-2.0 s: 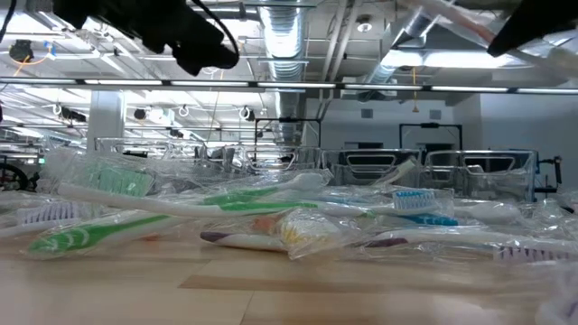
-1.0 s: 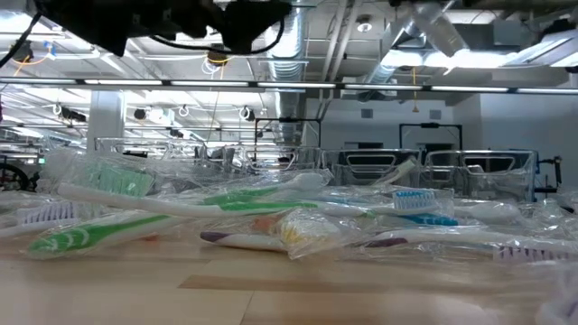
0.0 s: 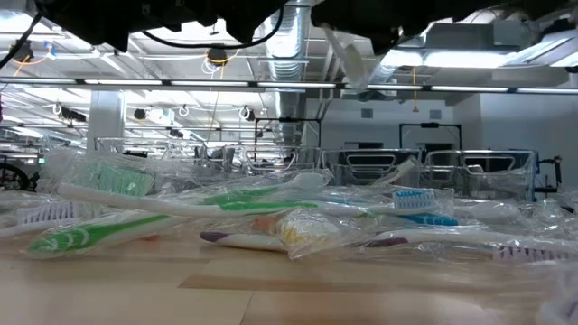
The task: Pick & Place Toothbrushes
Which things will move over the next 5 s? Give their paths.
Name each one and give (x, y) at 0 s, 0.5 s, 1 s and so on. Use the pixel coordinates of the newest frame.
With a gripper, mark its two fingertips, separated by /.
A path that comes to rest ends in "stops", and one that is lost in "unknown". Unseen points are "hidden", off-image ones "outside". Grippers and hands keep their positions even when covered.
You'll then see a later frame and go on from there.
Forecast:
wrapped orange and white toothbrush: (331, 32) (313, 37) (305, 38) (304, 40) (299, 52) (294, 67) (261, 47) (276, 56) (275, 81) (274, 106) (276, 124)
robot's left gripper: outside outside outside outside outside (285, 3)/(284, 2) (266, 3)/(266, 1) (285, 48)/(285, 47) (289, 98)/(290, 97) (283, 102)/(283, 102) (287, 113)/(287, 112)
robot's right gripper: (315, 19)/(315, 20) (297, 26)/(297, 28) (294, 41)/(294, 42) (295, 43)/(295, 46) (306, 60)/(307, 80) (357, 61)/(357, 85) (424, 51)/(417, 87) (426, 71)/(420, 101) (424, 94)/(420, 118) (420, 102)/(418, 123) (421, 102)/(418, 123)

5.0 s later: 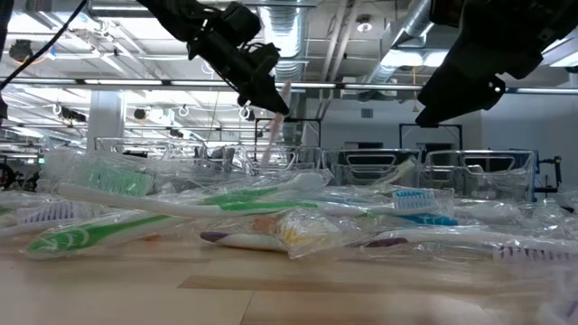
wrapped orange and white toothbrush: (276, 124) (276, 130) (273, 144) (271, 155) hidden hidden hidden hidden hidden hidden hidden
robot's left gripper: (287, 113)/(287, 112) (284, 123)/(285, 122) (279, 126)/(281, 125) (274, 129)/(280, 127) (273, 129)/(282, 126) (276, 128)/(285, 125) (287, 104)/(292, 99) (240, 65)/(229, 46) (192, 71)/(168, 49) (199, 54)/(175, 29) (203, 51)/(180, 26)
robot's right gripper: (421, 102)/(418, 123) (421, 102)/(418, 123) (421, 102)/(418, 123) (421, 102)/(418, 123) (421, 102)/(418, 123) (421, 102)/(418, 123) (424, 101)/(420, 122) (464, 100)/(446, 130) (479, 102)/(457, 134) (469, 100)/(448, 132) (485, 108)/(461, 139)

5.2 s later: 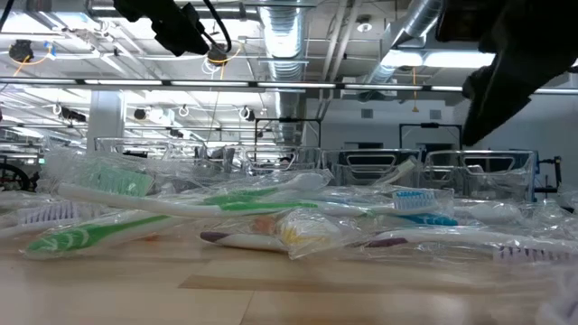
wrapped green and white toothbrush: hidden hidden hidden hidden hidden hidden (571, 187) (567, 188) (565, 186) (563, 185) (535, 149)
robot's left gripper: (204, 50)/(181, 25) (204, 50)/(181, 26) (201, 68)/(176, 47) (202, 72)/(178, 52) (204, 69)/(181, 48) (205, 68)/(182, 46) (207, 66)/(183, 44) (207, 65)/(184, 43) (207, 65)/(184, 43) (211, 66)/(190, 46) (228, 69)/(211, 53)
robot's right gripper: (483, 123)/(466, 143) (518, 147)/(534, 153) outside outside outside outside outside outside outside outside (502, 137)/(503, 138)

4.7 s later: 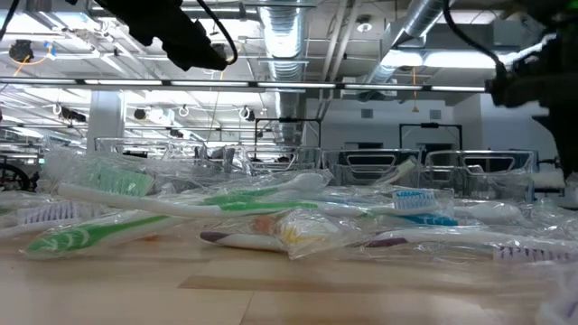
wrapped green and white toothbrush: (562, 184) (517, 126) (447, 77) (411, 90) (391, 146) hidden hidden hidden hidden hidden hidden
robot's left gripper: (224, 64)/(208, 46) (231, 65)/(214, 49) (232, 63)/(216, 46) (232, 63)/(216, 46) (232, 63)/(216, 46) (230, 66)/(212, 52) (221, 65)/(196, 46) (217, 59)/(189, 37) (206, 68)/(171, 50) (172, 116)/(131, 101) (147, 164)/(108, 156)
robot's right gripper: (574, 185)/(575, 185) (471, 115)/(472, 116) (391, 71)/(392, 71) (373, 92)/(374, 92) (358, 148)/(359, 149) (345, 143)/(356, 147) (375, 74)/(389, 85) outside (503, 38)/(508, 44) (472, 88)/(481, 78) (454, 96)/(465, 84)

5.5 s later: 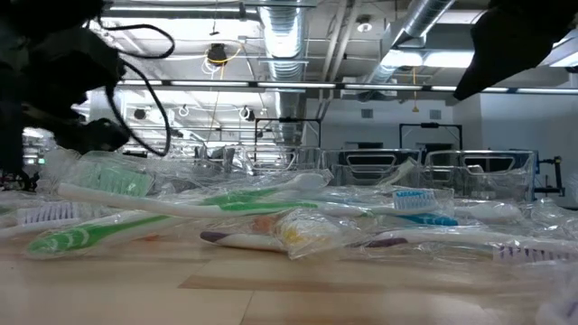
wrapped orange and white toothbrush: hidden hidden hidden hidden hidden (44, 187) (119, 114) (224, 54) (269, 77) (286, 103) (281, 121)
robot's left gripper: (75, 188)/(18, 173) (56, 167)/(12, 152) (20, 210)/outside (17, 227)/outside outside outside (32, 122)/(28, 120) (235, 36)/(235, 36) (268, 76)/(269, 75) (272, 124)/(273, 123) (263, 139)/(265, 138)
robot's right gripper: (454, 96)/(465, 84) (453, 96)/(464, 84) (452, 96)/(463, 85) (452, 96)/(463, 85) (449, 98)/(459, 87) (447, 100)/(455, 88) stops

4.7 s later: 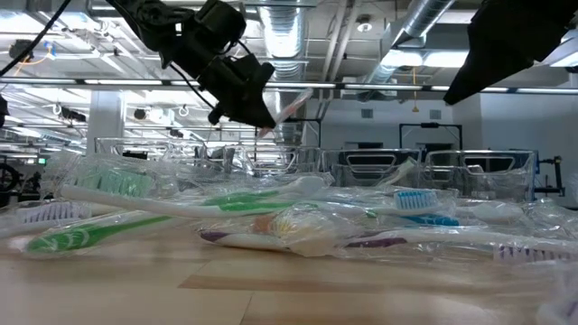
wrapped orange and white toothbrush: (284, 114) (278, 126) (285, 153) (291, 175) stops
robot's left gripper: (271, 127)/(273, 126) (263, 140)/(265, 139) (260, 141)/(267, 138) (262, 139)/(270, 134) (269, 60)/(265, 47) (229, 47)/(216, 31) (224, 57)/(210, 43) (226, 54)/(212, 39) stops
robot's right gripper: (444, 100)/(453, 90) (444, 100)/(453, 90) (444, 100)/(453, 90) (449, 100)/(457, 89) (513, 90)/(529, 86) (569, 76)/outside outside outside outside outside outside

